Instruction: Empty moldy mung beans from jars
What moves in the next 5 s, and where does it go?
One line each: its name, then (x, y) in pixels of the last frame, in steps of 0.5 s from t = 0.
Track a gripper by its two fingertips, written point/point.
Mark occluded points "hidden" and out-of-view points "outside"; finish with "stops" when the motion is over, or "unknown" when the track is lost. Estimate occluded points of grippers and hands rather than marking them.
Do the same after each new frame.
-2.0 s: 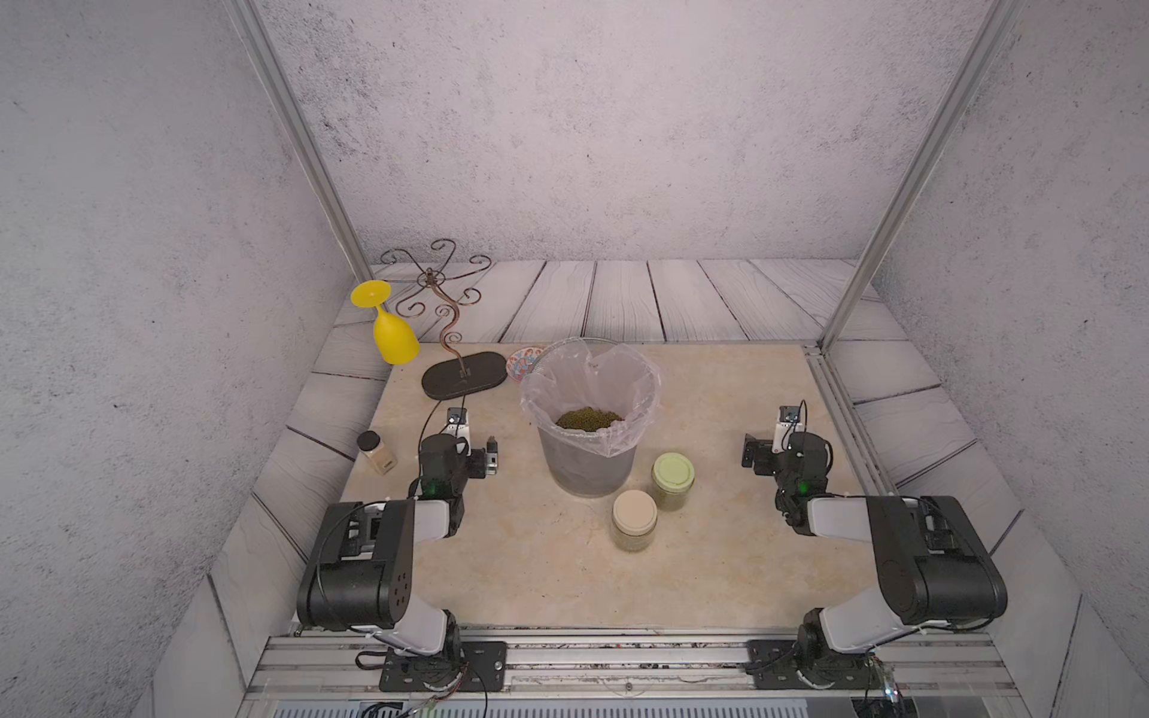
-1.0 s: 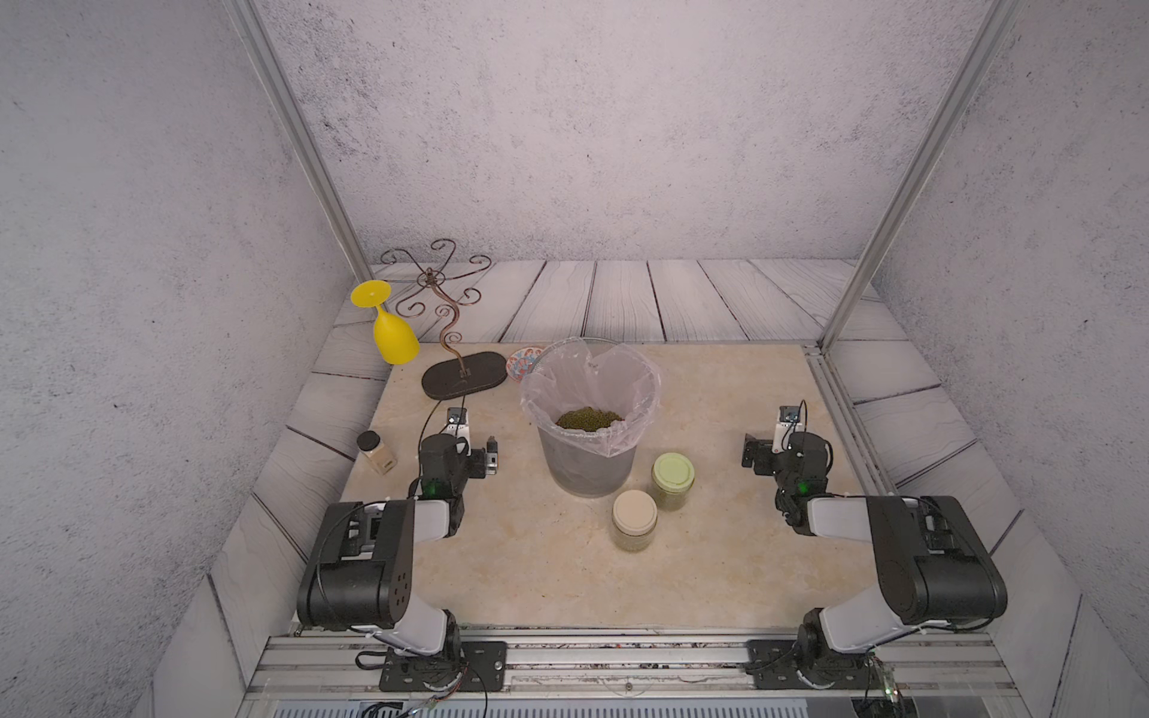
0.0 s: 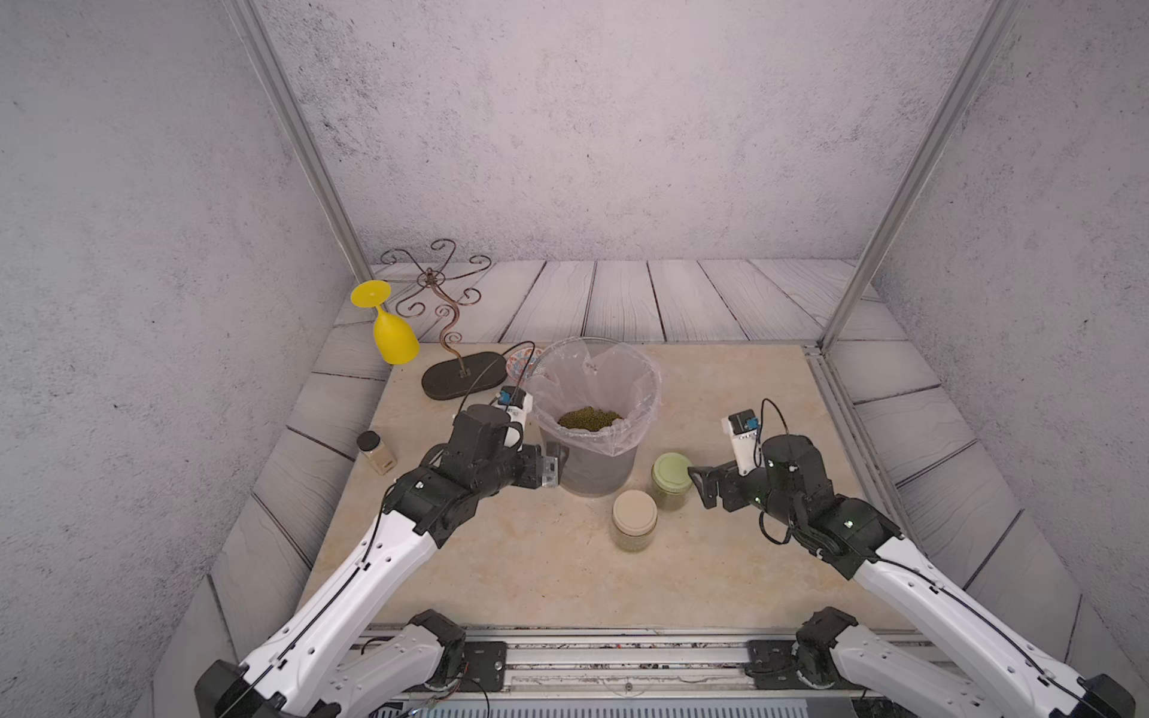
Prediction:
clear glass jar of mung beans: (634, 522) (634, 522) (634, 522) (632, 522) (629, 522) (628, 522) (628, 522) (623, 525) (602, 531) (588, 536) (579, 540)
beige jar lid: (634, 512) (634, 512) (634, 512) (634, 512) (631, 512) (630, 513) (630, 513) (624, 514) (603, 520) (587, 525) (576, 527)
robot's left gripper: (520, 445)/(566, 451) (569, 503)/(611, 531) (607, 497)/(646, 532) (625, 497)/(661, 534) (620, 486)/(656, 523) (620, 485)/(654, 523) (616, 491)/(649, 527) (617, 494)/(648, 524) (585, 499)/(619, 522) (570, 509)/(606, 528) (557, 516)/(594, 528)
robot's right gripper: (691, 469)/(736, 454) (676, 499)/(718, 481) (681, 503)/(725, 487) (682, 506)/(726, 490) (680, 508)/(723, 491) (676, 507)/(718, 490) (675, 513)/(717, 496) (671, 519)/(710, 500) (653, 557)/(679, 524) (612, 566)/(634, 525) (585, 568)/(603, 523)

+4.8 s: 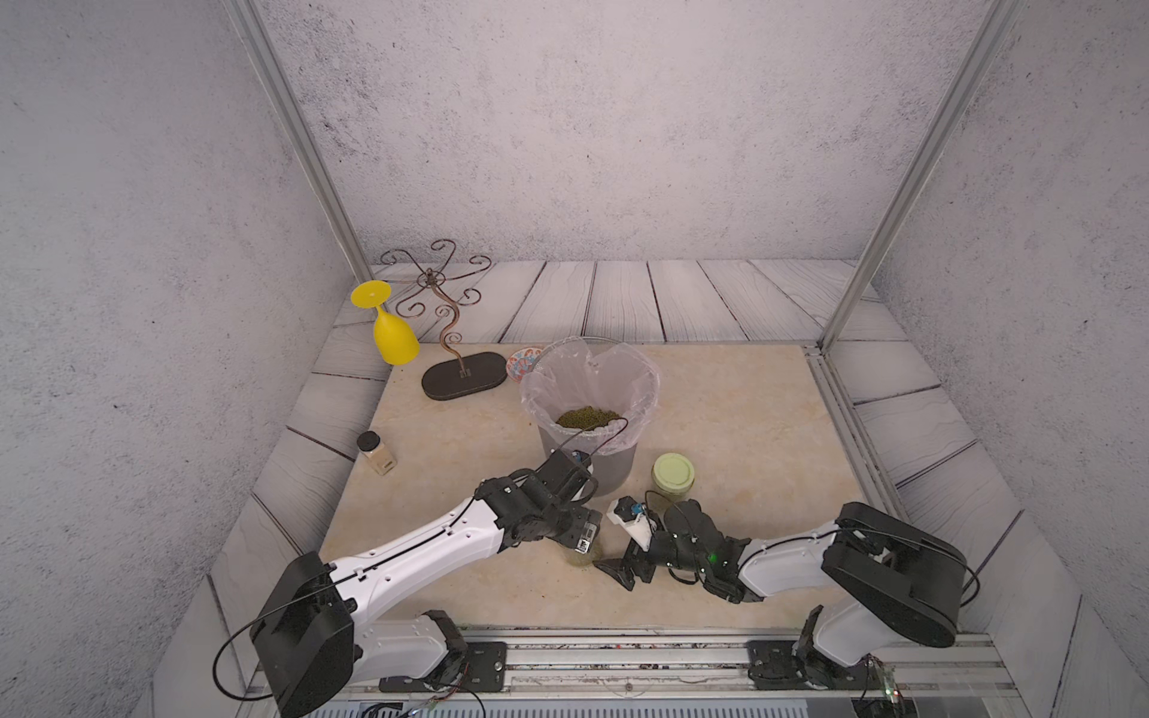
clear glass jar of mung beans: (580, 540) (576, 540) (574, 546) (572, 551) (572, 557) (571, 563) (578, 558) (598, 551) (639, 502) (651, 428) (628, 389)
beige jar lid: (578, 528) (571, 524) (564, 526) (560, 526) (558, 525) (557, 524) (558, 511) (551, 504) (549, 516) (557, 522) (560, 520)
robot's left gripper: (559, 515)/(596, 530) (552, 515)/(589, 523) (546, 523)/(582, 524) (545, 531)/(579, 526) (551, 536)/(582, 529) (548, 541)/(578, 523) (547, 528)/(579, 513) (539, 504)/(572, 493) (523, 531)/(559, 524) (533, 522)/(569, 519) (519, 508)/(565, 507)
robot's right gripper: (595, 563)/(614, 520) (572, 566)/(589, 520) (558, 561)/(575, 518) (559, 565)/(577, 523) (564, 565)/(589, 525) (556, 590)/(572, 546) (560, 583)/(578, 537) (583, 574)/(606, 528) (628, 521)/(660, 476) (636, 437)/(672, 397) (617, 406)/(642, 361)

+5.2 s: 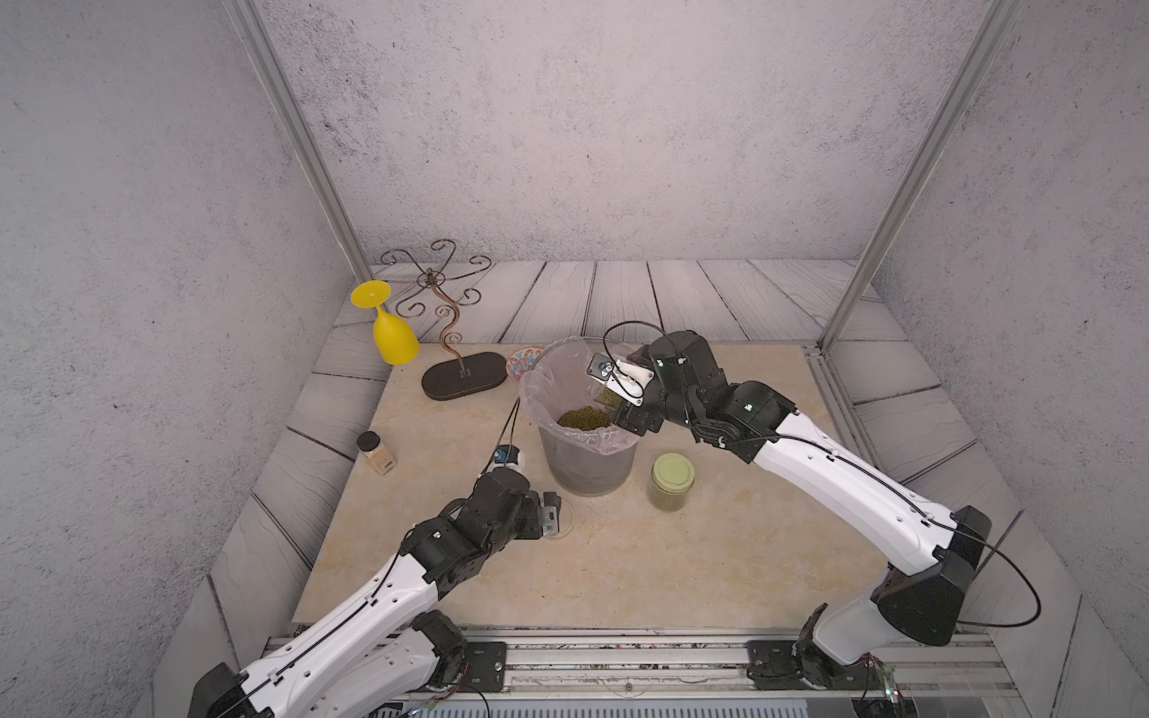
clear glass jar of mung beans: (616, 384) (599, 383) (592, 390) (591, 383) (591, 386) (591, 388) (594, 372) (594, 379) (605, 348) (610, 362) (614, 384)
robot's left gripper: (512, 503)/(559, 502) (499, 509)/(547, 508) (495, 508)/(543, 508) (490, 510)/(538, 511) (490, 511)/(539, 513) (491, 509)/(539, 512) (492, 509)/(540, 512) (492, 508)/(539, 511) (492, 482)/(540, 485) (510, 436)/(554, 449) (562, 402)/(594, 428)
robot's right gripper: (610, 404)/(631, 359) (606, 394)/(613, 346) (613, 390)/(597, 350) (614, 367)/(588, 334) (609, 368)/(576, 344) (608, 371)/(575, 348) (612, 349)/(578, 323) (611, 365)/(577, 341) (599, 366)/(595, 317) (613, 393)/(619, 339) (612, 414)/(617, 357)

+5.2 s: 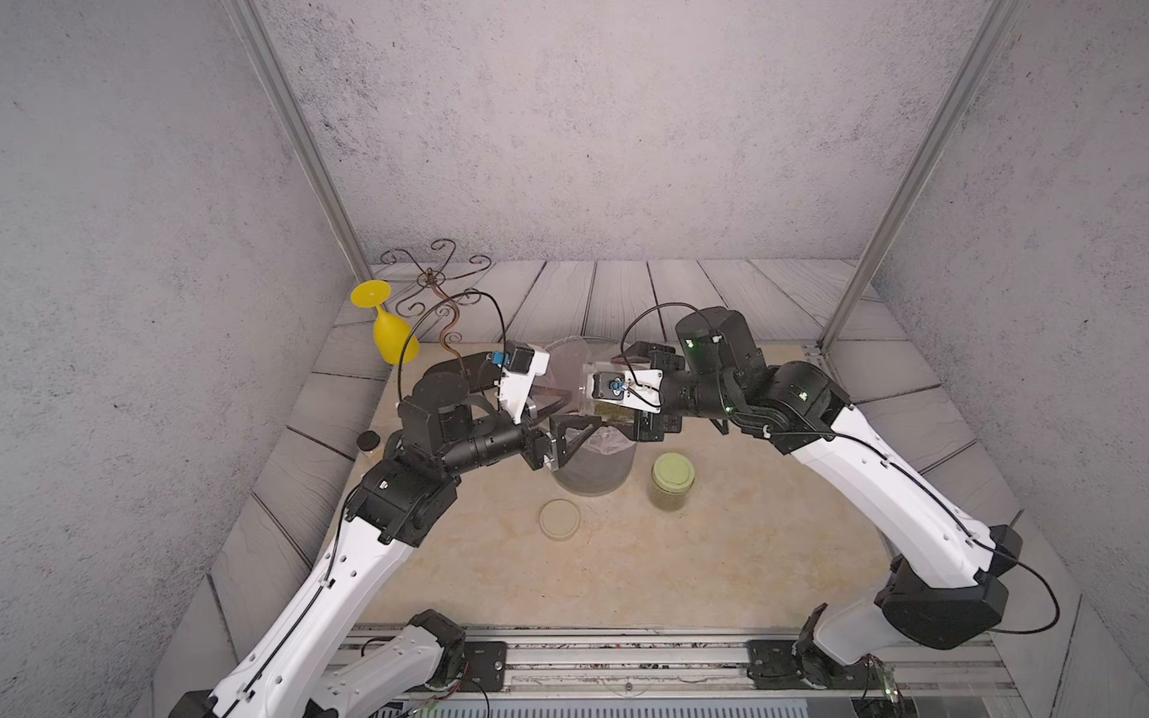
clear glass jar of mung beans: (616, 391) (610, 394) (605, 397) (603, 391) (601, 366) (594, 337) (599, 333) (602, 335) stops
robot's left gripper: (572, 396)/(600, 420) (603, 400)/(612, 409) (612, 410)/(615, 413) (593, 394)/(596, 396) (589, 365)/(591, 365) (585, 320)/(584, 318) (585, 320)/(583, 317) (583, 318)/(580, 314) (590, 319)/(587, 315) stops
robot's right gripper: (610, 420)/(614, 363) (607, 428)/(610, 370) (605, 431)/(606, 373) (607, 430)/(615, 365) (625, 415)/(648, 353) (627, 412)/(651, 355) (632, 390)/(648, 328) (626, 372)/(636, 305) (618, 372)/(621, 300) (609, 379)/(609, 309) (608, 376)/(608, 313)

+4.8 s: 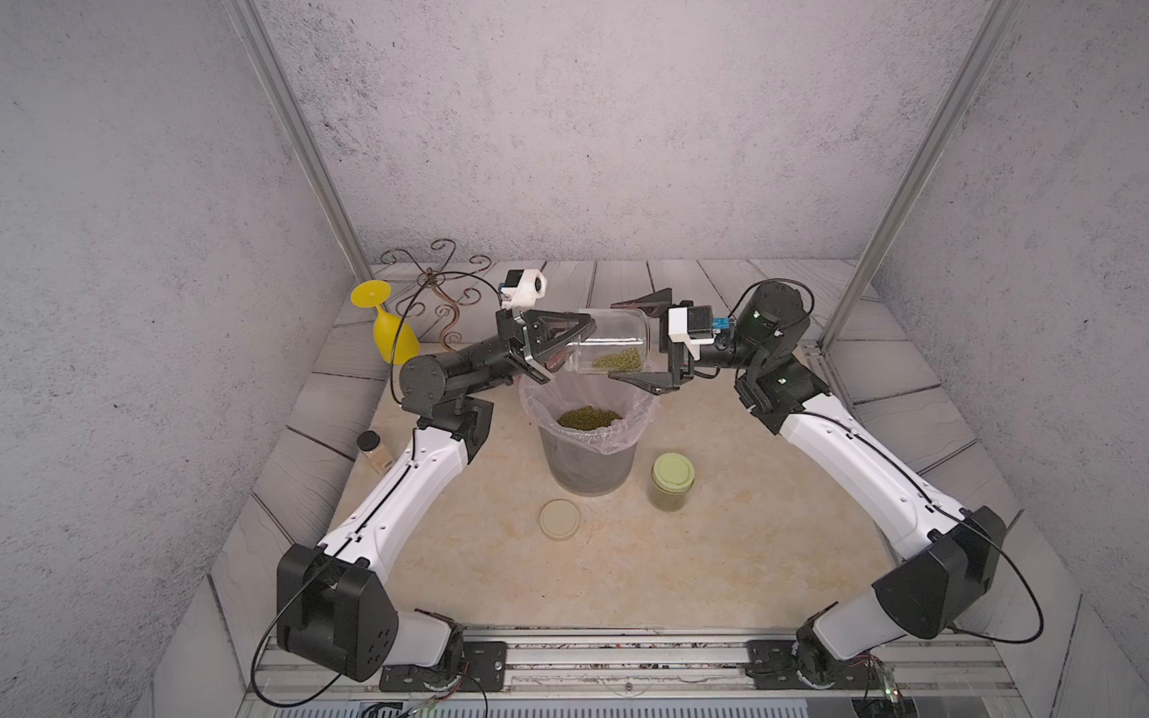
clear glass jar of mung beans: (609, 339) (609, 341) (603, 346) (602, 350) (609, 346) (609, 354) (616, 343) (608, 360) (597, 379) (592, 387) (590, 385)
robot's left gripper: (593, 321)/(589, 317) (594, 322)/(590, 318) (598, 325)/(584, 310) (586, 343)/(580, 324) (554, 355)/(554, 332) (537, 385)/(544, 367) (529, 432)/(544, 419) (526, 451)/(543, 442) (526, 470)/(545, 461) (525, 478)/(545, 471) (523, 480)/(544, 474)
robot's right gripper: (608, 375)/(608, 312) (608, 376)/(608, 314) (605, 380)/(604, 321) (603, 380)/(604, 324) (612, 374)/(615, 322) (609, 376)/(617, 333) (614, 365)/(624, 320) (598, 385)/(605, 341) (599, 406)/(601, 362) stops

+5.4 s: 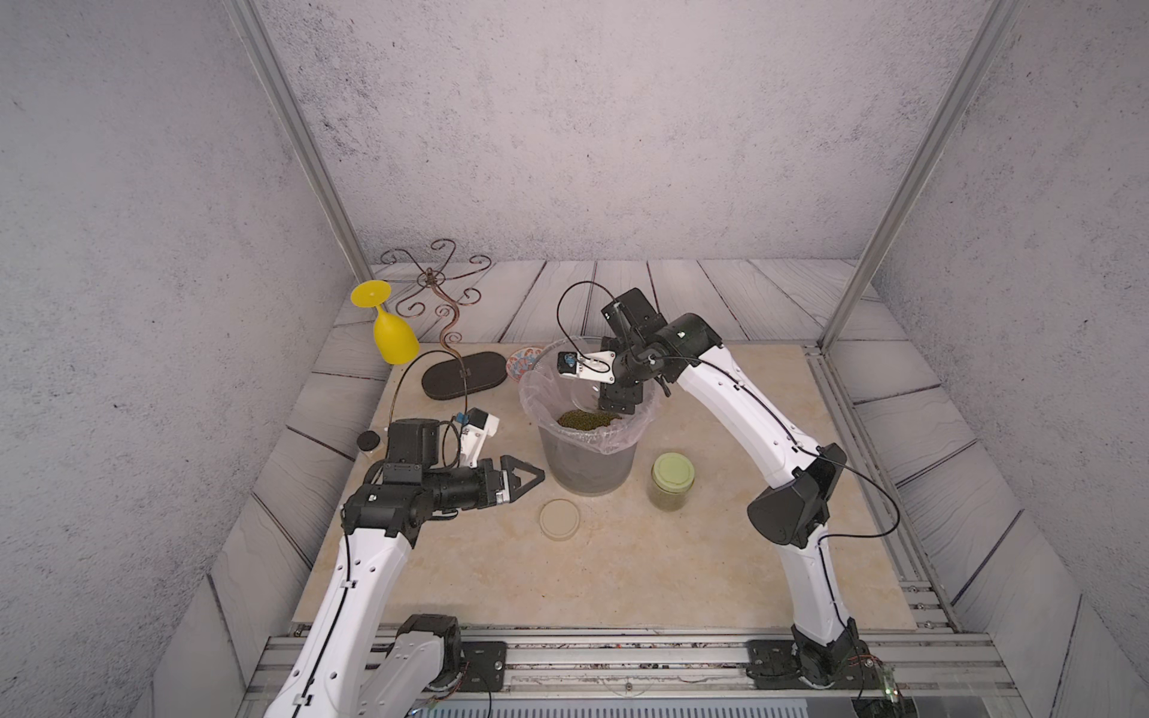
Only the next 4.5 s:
clear glass jar of mung beans: (589, 384) (591, 387) (604, 373) (611, 367) (610, 374) (610, 385) (618, 396) (626, 406) (621, 444) (627, 456)
mesh trash bin with plastic liner: (591, 416) (591, 416) (591, 416) (591, 416) (591, 416) (592, 418) (601, 430) (618, 469) (631, 500) (632, 503)
robot's left gripper: (521, 481)/(544, 475) (522, 481)/(544, 475) (519, 462)/(542, 457) (517, 452)/(540, 447) (504, 408)/(534, 397) (520, 395)/(549, 392) (548, 398)/(553, 398) (564, 422)/(569, 423) (571, 440)/(585, 444) (557, 426)/(584, 433)
robot's right gripper: (598, 408)/(601, 364) (599, 410)/(601, 366) (613, 400)/(619, 351) (614, 390)/(623, 339) (614, 404)/(621, 355) (615, 408)/(621, 359) (627, 419)/(630, 370) (637, 431)/(637, 379) (633, 467)/(626, 418) (639, 483)/(633, 434)

